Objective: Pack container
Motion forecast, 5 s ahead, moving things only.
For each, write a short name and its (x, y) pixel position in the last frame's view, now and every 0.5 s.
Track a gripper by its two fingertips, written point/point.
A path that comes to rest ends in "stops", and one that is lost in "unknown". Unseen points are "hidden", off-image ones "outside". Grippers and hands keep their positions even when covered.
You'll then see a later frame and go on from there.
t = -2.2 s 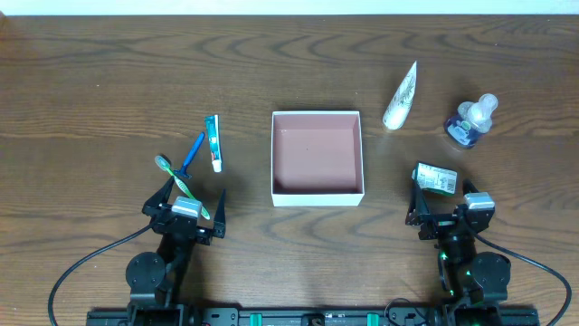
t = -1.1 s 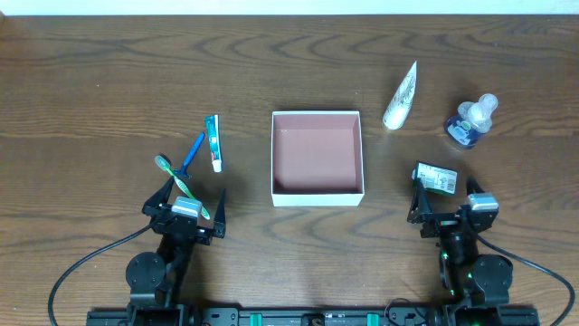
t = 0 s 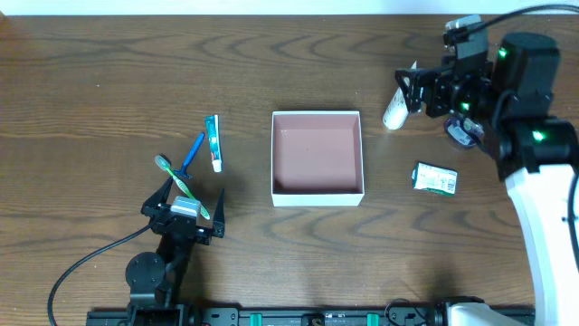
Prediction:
white cosmetic tube: (401, 99) (401, 99) (404, 99) (405, 98) (385, 81) (354, 101) (342, 115) (345, 115) stops
right gripper: (397, 72)/(414, 110) (398, 83)/(425, 98) (405, 87)/(417, 92) (405, 86)/(417, 91) (390, 68)/(403, 77) (356, 86)/(369, 92) (340, 99)/(354, 103) (340, 100)/(354, 103) (354, 89)/(377, 94) (377, 71)/(414, 80) (402, 59)/(449, 72)

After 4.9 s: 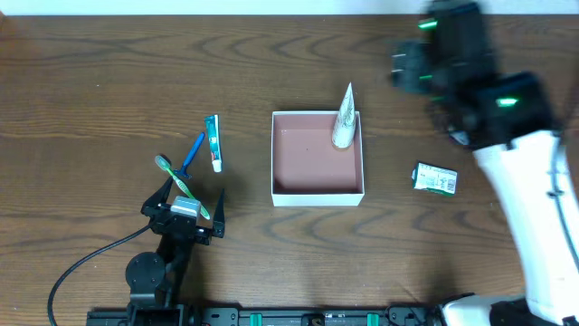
blue soap pump bottle: (470, 121) (470, 121) (470, 121) (469, 121) (467, 120) (432, 100) (398, 79) (339, 78) (292, 110) (293, 123) (293, 125)
right gripper: (395, 56)/(443, 69) (427, 71)/(472, 87) (460, 87)/(501, 105) (468, 94)/(497, 107) (470, 99)/(484, 106) (440, 80)/(452, 92) (409, 61)/(420, 78) (350, 61)/(361, 76) (288, 94)/(304, 93) (285, 109)/(300, 104) (284, 110)/(299, 106)

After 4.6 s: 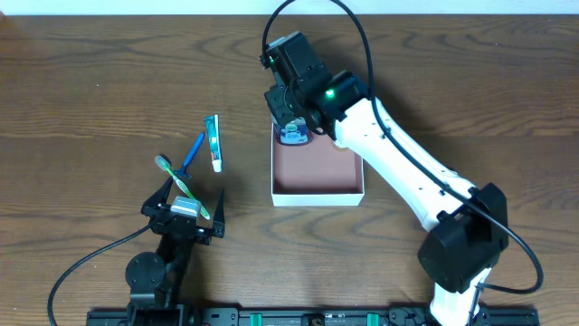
right gripper: (284, 110)/(299, 105) (284, 111)/(299, 106) (282, 112)/(299, 106) (273, 115)/(309, 100) (269, 118)/(304, 100) (259, 135)/(292, 107) (272, 153)/(299, 126) (273, 154)/(301, 128) (271, 148)/(301, 126) (285, 161)/(317, 138) (301, 176)/(334, 151)

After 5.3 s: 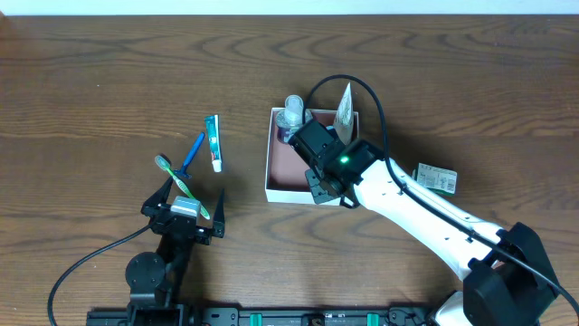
right gripper: (317, 183)/(348, 158) (325, 182)/(354, 158) (332, 182)/(360, 158) (372, 175)/(394, 146) (413, 167)/(430, 133) (426, 181)/(432, 145) (437, 194)/(431, 159) (440, 192)/(432, 167) (444, 193)/(430, 173) (447, 194)/(428, 179) (440, 190)/(419, 178)

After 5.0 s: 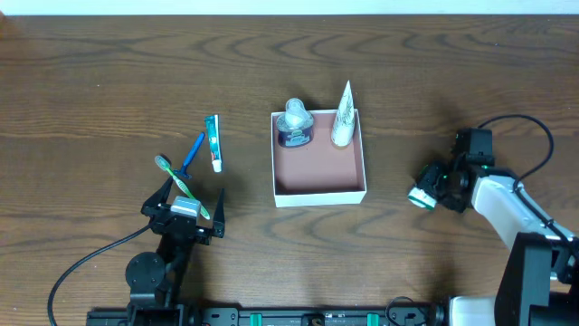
green and white soap pack: (429, 187) (419, 182) (412, 171) (367, 171) (333, 170) (330, 167) (341, 167) hidden (344, 168) stops
left gripper: (172, 177)/(223, 188) (172, 177)/(223, 188) (172, 177)/(223, 188) (172, 177)/(223, 188) (172, 177)/(223, 188) (172, 177)/(223, 188) (172, 177)/(223, 188) (172, 177)/(223, 188) (172, 177)/(223, 188) (171, 182)/(225, 192) (169, 191)/(228, 197)
right gripper: (440, 190)/(419, 178) (432, 179)/(405, 176) (425, 166)/(396, 167) (379, 165)/(353, 173) (344, 163)/(321, 176) (342, 160)/(318, 172) (354, 160)/(323, 172) (349, 161)/(309, 181) (415, 141)/(376, 162) (474, 134)/(435, 142) (492, 147)/(453, 137)

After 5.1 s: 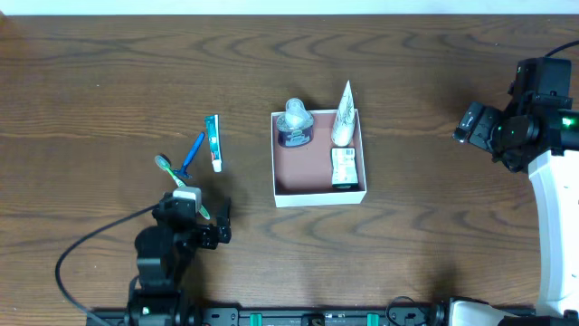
green toothbrush: (181, 186) (181, 186) (181, 186) (181, 186) (181, 186) (180, 187) (179, 189) (206, 170) (273, 154) (313, 163) (318, 161)
left gripper: (169, 193)/(229, 198) (161, 166)/(221, 164) (170, 168)/(229, 167) (164, 196)/(211, 171) (173, 197)/(199, 178) (176, 195)/(192, 183) (177, 193)/(186, 187) (203, 173)/(210, 172) (268, 155)/(273, 159) (307, 163)/(310, 169) (311, 161)/(315, 167)

